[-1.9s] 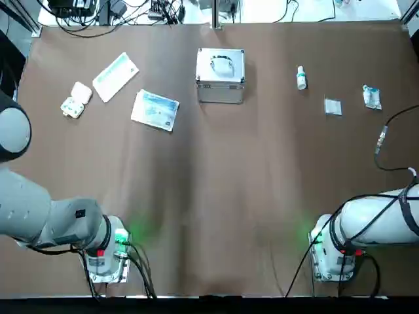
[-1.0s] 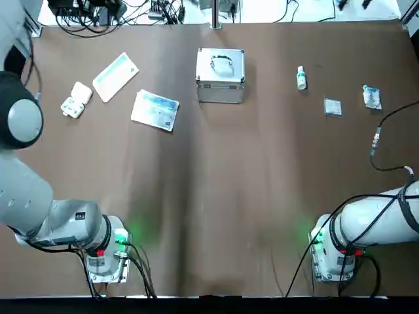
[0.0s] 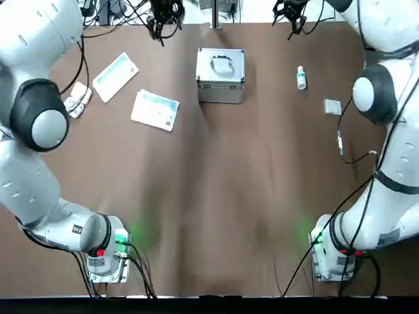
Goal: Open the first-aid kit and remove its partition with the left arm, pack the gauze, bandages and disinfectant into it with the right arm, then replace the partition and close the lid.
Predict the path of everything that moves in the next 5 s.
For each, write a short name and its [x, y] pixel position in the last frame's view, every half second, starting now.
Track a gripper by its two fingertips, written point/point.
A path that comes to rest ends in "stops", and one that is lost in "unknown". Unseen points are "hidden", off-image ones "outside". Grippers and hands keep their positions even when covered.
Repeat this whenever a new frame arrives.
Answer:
left gripper: [163, 46]/[158, 36] [187, 52]/[183, 42] [205, 57]/[203, 47] [211, 62]/[209, 51] [212, 68]/[211, 57] [213, 69]/[211, 58] [214, 70]/[213, 59] [215, 72]/[215, 61] [217, 73]/[216, 62] [218, 72]/[217, 62] [218, 66]/[218, 63]
right gripper: [273, 26]/[288, 40] [260, 34]/[270, 52] [247, 46]/[255, 64] [244, 53]/[250, 72] [241, 56]/[246, 77] stops

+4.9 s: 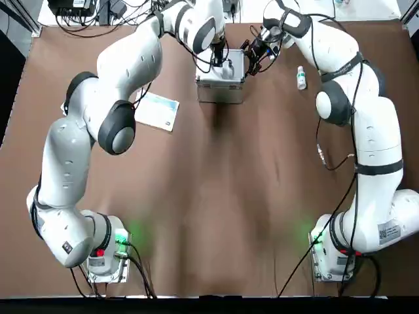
left gripper: [218, 67]/[217, 63] [219, 64]/[218, 62] [218, 62]/[218, 60] [218, 61]/[217, 58] [219, 62]/[218, 60] [219, 64]/[219, 62] [220, 68]/[219, 65] [220, 72]/[219, 69] [219, 78]/[219, 72] [219, 85]/[218, 75] [219, 92]/[218, 81]

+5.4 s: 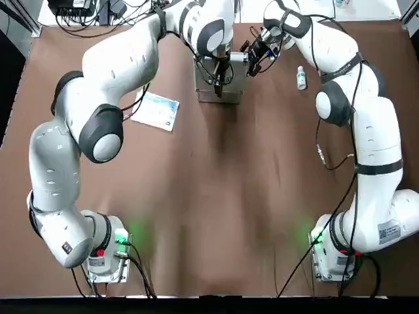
left gripper: [219, 97]/[219, 86] [219, 102]/[219, 90] [220, 104]/[219, 92] [220, 107]/[220, 94] [220, 105]/[219, 92] [213, 91]/[212, 78] [192, 64]/[189, 53] [163, 43]/[159, 32] [134, 31]/[129, 20] [108, 22]/[104, 12] [94, 19]/[89, 9]
right gripper: [239, 56]/[244, 78] [239, 56]/[244, 78] [239, 56]/[244, 78] [239, 56]/[244, 78] [239, 56]/[244, 78] [239, 56]/[244, 78] [239, 56]/[244, 78] [240, 56]/[246, 77] [247, 54]/[255, 71] [262, 45]/[273, 62] [280, 34]/[294, 50]

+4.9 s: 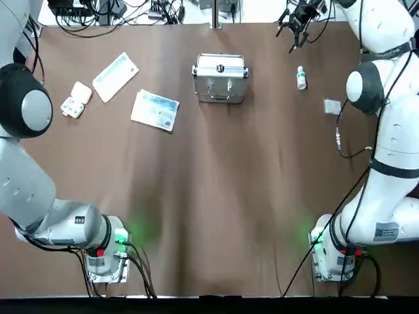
left gripper: [96, 19]/[91, 9] [86, 17]/[82, 8] [71, 12]/[66, 4] [92, 19]/[87, 11] [132, 20]/[120, 21] [178, 36]/[160, 35] [203, 48]/[183, 49] [216, 59]/[198, 63] [219, 67]/[200, 71] [219, 70]/[201, 73] [219, 71]/[202, 73]
right gripper: [276, 37]/[289, 53] [293, 27]/[308, 42] [312, 21]/[329, 31] [334, 1]/[353, 8] [333, 1]/[353, 7] [315, 30]/[334, 34] [304, 51]/[321, 54] [296, 68]/[312, 71] [295, 75]/[310, 77] [295, 81]/[307, 84] [296, 84]/[307, 86]

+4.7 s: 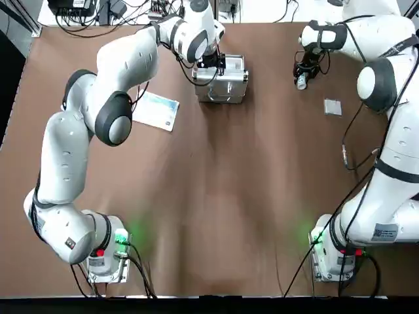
white plastic partition tray: [221, 67] [221, 67] [221, 67] [221, 67] [221, 67] [221, 67] [221, 64] [218, 52] [201, 32] [185, 34] [172, 43]
small white disinfectant bottle: [301, 78] [302, 78] [306, 68] [306, 61] [303, 55] [305, 50] [302, 48] [298, 48] [284, 47] [265, 53] [247, 62]
left gripper: [219, 71]/[202, 73] [219, 71]/[203, 73] [219, 71]/[204, 73] [215, 71]/[207, 73] [213, 71]/[209, 72] [213, 71]/[209, 72] [214, 70]/[211, 71] [213, 62]/[209, 63] [196, 44]/[193, 45] [181, 44]/[178, 45] [168, 51]/[165, 52]
right gripper: [295, 84]/[307, 86] [297, 84]/[307, 85] [300, 73]/[310, 75] [300, 66]/[311, 68] [296, 60]/[307, 62] [298, 55]/[309, 57] [295, 53]/[305, 55] [292, 53]/[303, 54] [278, 52]/[288, 53] [260, 57]/[270, 58] [242, 64]/[251, 66]

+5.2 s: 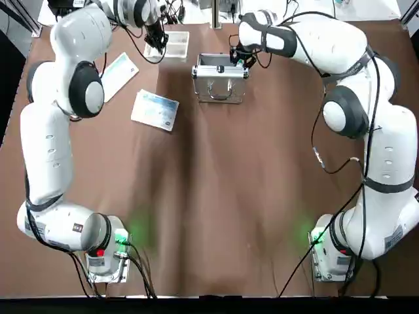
white plastic partition tray: [167, 46] [167, 53] [169, 60] stops
left gripper: [162, 54]/[160, 55] [163, 60]/[160, 61] [165, 63]/[160, 64] [149, 48]/[138, 48] [118, 20]/[102, 21] [91, 13]/[74, 14] [75, 11]/[58, 12] [70, 10]/[53, 12] stops
right gripper: [234, 67]/[244, 69] [232, 67]/[246, 71] [231, 65]/[245, 68] [253, 55]/[266, 60] [290, 42]/[303, 48] [320, 64]/[333, 69] [332, 90]/[344, 95] [333, 101]/[345, 106] [331, 107]/[342, 111] [330, 108]/[340, 111] [328, 105]/[338, 107]

